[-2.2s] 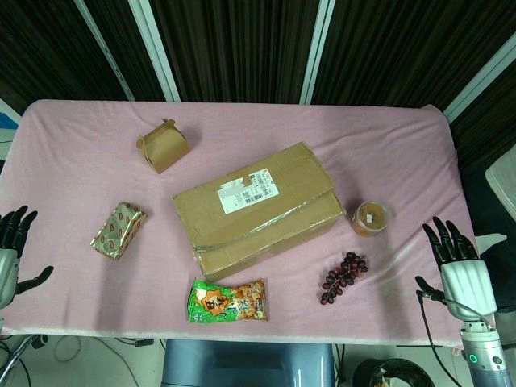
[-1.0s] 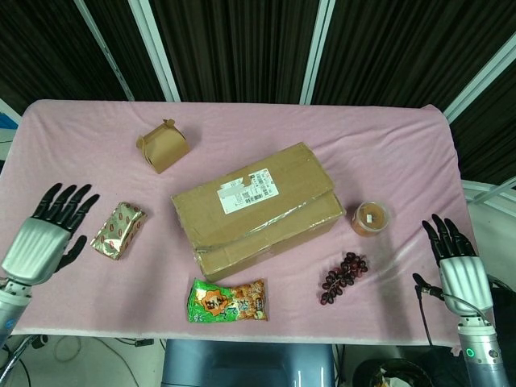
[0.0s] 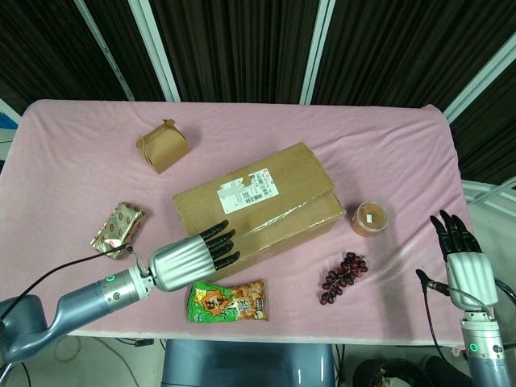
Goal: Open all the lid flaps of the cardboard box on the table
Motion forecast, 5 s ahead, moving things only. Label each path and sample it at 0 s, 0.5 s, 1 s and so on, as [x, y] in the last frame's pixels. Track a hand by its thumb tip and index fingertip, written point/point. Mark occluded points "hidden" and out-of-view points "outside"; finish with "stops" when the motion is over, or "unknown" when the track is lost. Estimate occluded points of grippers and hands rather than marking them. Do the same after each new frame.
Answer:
left robot hand: [208, 261]/[239, 255] [212, 262]/[235, 261] [205, 253]/[222, 249] [182, 223]/[199, 204] [129, 193]/[147, 155] [74, 209]/[79, 161] [48, 248]/[28, 195] [40, 258]/[15, 208] [42, 258]/[17, 206] [40, 255]/[14, 204] [40, 254]/[14, 203]
right robot hand: [418, 271]/[431, 217] [418, 271]/[432, 217] [417, 272]/[430, 217] [416, 273]/[429, 218] [417, 272]/[430, 218] [418, 270]/[430, 215] [397, 247]/[396, 198] [343, 209]/[322, 176] [289, 192]/[266, 170] [269, 185]/[248, 168] [268, 186]/[249, 169]

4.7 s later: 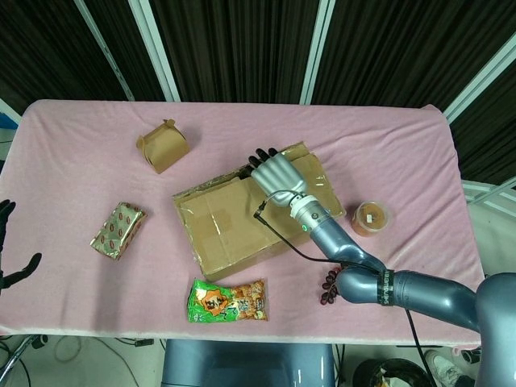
large cardboard box: [259, 211] [260, 212] [262, 213] [262, 213] [262, 213] [263, 213] [263, 214] [263, 214] [264, 219] [265, 224] [266, 230]
right robot hand: [266, 185]/[247, 168] [269, 186]/[250, 170] [272, 188]/[254, 171] [277, 191]/[260, 174] [286, 195]/[269, 175] [299, 204]/[283, 184] [307, 215]/[290, 196] [314, 226]/[297, 208] [323, 237]/[307, 220] [344, 236]/[325, 216] [404, 227]/[382, 189]

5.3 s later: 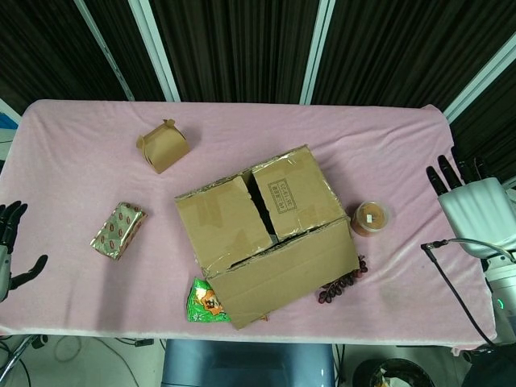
left robot hand: [45, 256]/[26, 205] [75, 233]/[74, 182] [140, 206]/[165, 167] [201, 200]/[227, 179] [239, 208]/[261, 194] [255, 215]/[273, 202] [258, 217]/[275, 204] [254, 211]/[270, 196] [240, 206]/[256, 191] [217, 206]/[233, 193] [186, 210]/[201, 198]
right robot hand: [453, 221]/[429, 168] [437, 230]/[438, 170] [430, 238]/[440, 185] [422, 236]/[433, 187] [421, 234]/[434, 186] [422, 234]/[436, 185] [423, 233]/[438, 184] stops

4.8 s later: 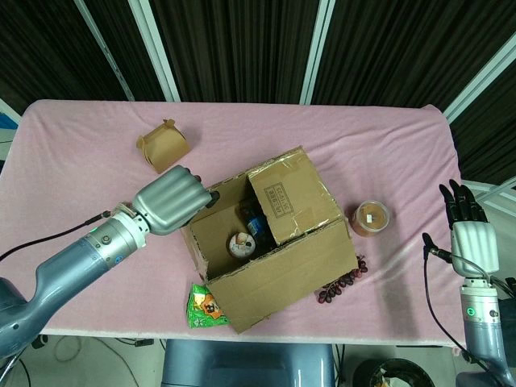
left robot hand: [202, 206]/[217, 195] [164, 215]/[177, 202] [125, 218]/[140, 210] [78, 234]/[82, 174] [47, 257]/[30, 205] [42, 260]/[20, 210] [42, 258]/[20, 208] [41, 258]/[19, 207] [43, 258]/[22, 208] stops
right robot hand: [425, 235]/[441, 185] [424, 235]/[440, 187] [424, 237]/[439, 188] [422, 235]/[436, 185] [384, 225]/[376, 180] [310, 224]/[284, 195] [253, 234]/[237, 221] [252, 219]/[243, 227] [257, 198]/[257, 228] [263, 190]/[261, 218] [274, 176]/[262, 195]

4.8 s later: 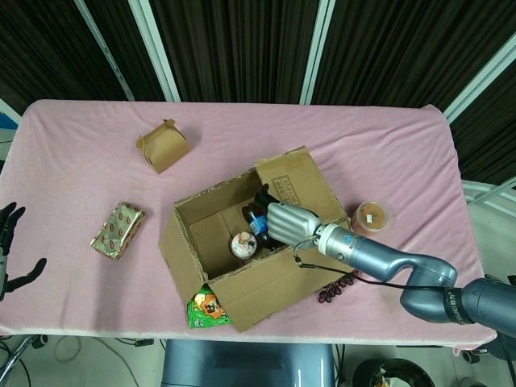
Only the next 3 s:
large cardboard box: [261, 239] [260, 235] [259, 231] [258, 226] [260, 222] [260, 224] [256, 230]
right robot hand: [266, 185]/[256, 206] [286, 163]/[271, 177] [309, 144]/[289, 154] [338, 131]/[315, 140] [372, 124]/[347, 129] [403, 149]/[379, 140] [413, 184]/[392, 156]

